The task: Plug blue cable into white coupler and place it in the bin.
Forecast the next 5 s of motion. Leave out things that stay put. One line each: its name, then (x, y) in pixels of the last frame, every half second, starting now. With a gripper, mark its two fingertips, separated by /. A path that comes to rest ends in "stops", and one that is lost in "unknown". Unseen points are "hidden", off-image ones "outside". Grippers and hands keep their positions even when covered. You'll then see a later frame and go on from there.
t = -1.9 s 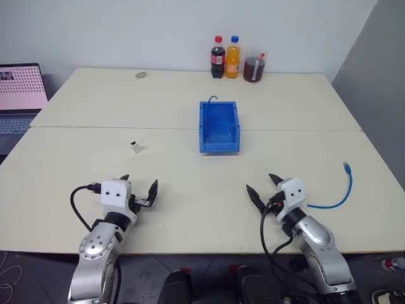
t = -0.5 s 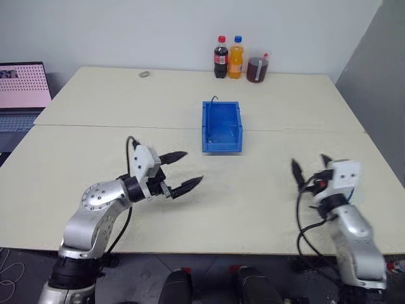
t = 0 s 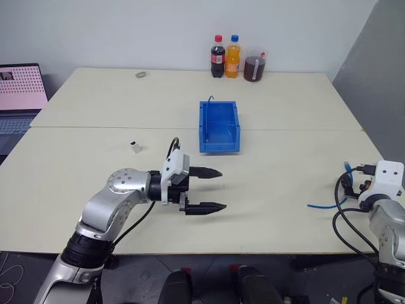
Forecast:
blue network cable: (342, 196) (342, 196) (346, 196) (272, 190) (224, 191) (224, 191) (224, 191) (229, 190) (245, 173) (262, 154) (264, 152)
left gripper: (222, 175)/(227, 206) (223, 174)/(227, 205) (216, 175)/(220, 205) (175, 185)/(184, 210) (147, 193)/(159, 214) (162, 178)/(174, 199) (180, 180)/(187, 199) (187, 188)/(190, 197) (198, 184)/(200, 188) (209, 174)/(212, 178) (210, 173)/(213, 177)
right gripper: (342, 175)/(373, 172) (345, 182)/(363, 180) (347, 181)/(351, 177) (258, 181)/(261, 177) (201, 188)/(201, 180) (211, 199)/(213, 175) (213, 198)/(219, 174) (219, 198)/(228, 174) (218, 191)/(228, 174) (214, 178)/(224, 168) (209, 167)/(218, 161)

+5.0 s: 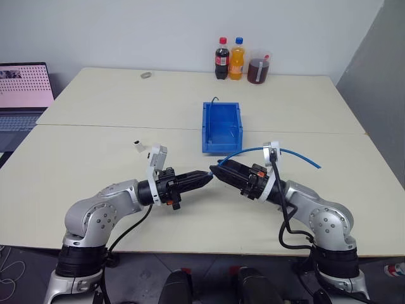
blue network cable: (264, 152) (264, 150) (261, 152) (266, 152) (267, 150) (268, 150) (268, 150) (266, 151) (289, 161) (285, 161) (270, 163)
white coupler: (138, 146) (138, 146) (138, 146) (138, 146) (138, 146) (138, 146) (138, 146) hidden (201, 159) (209, 186) (215, 198)
left gripper: (210, 173)/(213, 177) (209, 174)/(212, 178) (199, 178)/(205, 188) (147, 173)/(172, 178) (124, 154)/(154, 157) (126, 146)/(153, 144) (131, 146)/(150, 143) (136, 146)/(146, 144) (187, 156)/(197, 161) (208, 183)/(214, 194) (213, 195)/(218, 207)
right gripper: (209, 167)/(218, 161) (211, 167)/(215, 163) (210, 168)/(212, 165) (216, 165)/(218, 163) (217, 163)/(220, 160) (219, 162)/(221, 160) (219, 163)/(221, 160) (218, 164)/(220, 161) (233, 178)/(236, 174) (228, 179)/(231, 174) (218, 182)/(220, 176)

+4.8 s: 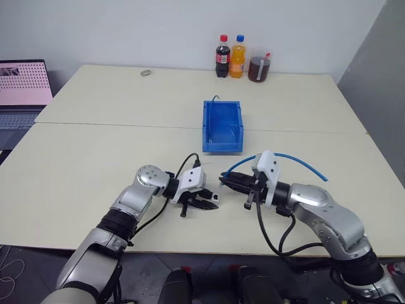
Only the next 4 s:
blue network cable: (273, 160) (266, 168) (259, 177) (256, 177) (255, 170) (271, 148) (257, 101) (236, 103) (232, 110)
white coupler: (215, 198) (215, 199) (215, 199) (215, 200) (216, 199) (225, 178) (221, 131) stops
left gripper: (213, 195)/(218, 207) (214, 195)/(219, 207) (214, 195)/(219, 207) (213, 196)/(219, 207) (209, 194)/(214, 208) (192, 169)/(200, 190) (175, 123)/(195, 142) (167, 120)/(189, 137) (159, 122)/(181, 139)
right gripper: (219, 179)/(221, 174) (216, 186)/(219, 180) (214, 193)/(216, 187) (213, 195)/(214, 189) (212, 194)/(214, 188) (224, 167)/(226, 162) (227, 117)/(231, 111) (237, 126)/(246, 111) (251, 144)/(260, 123)

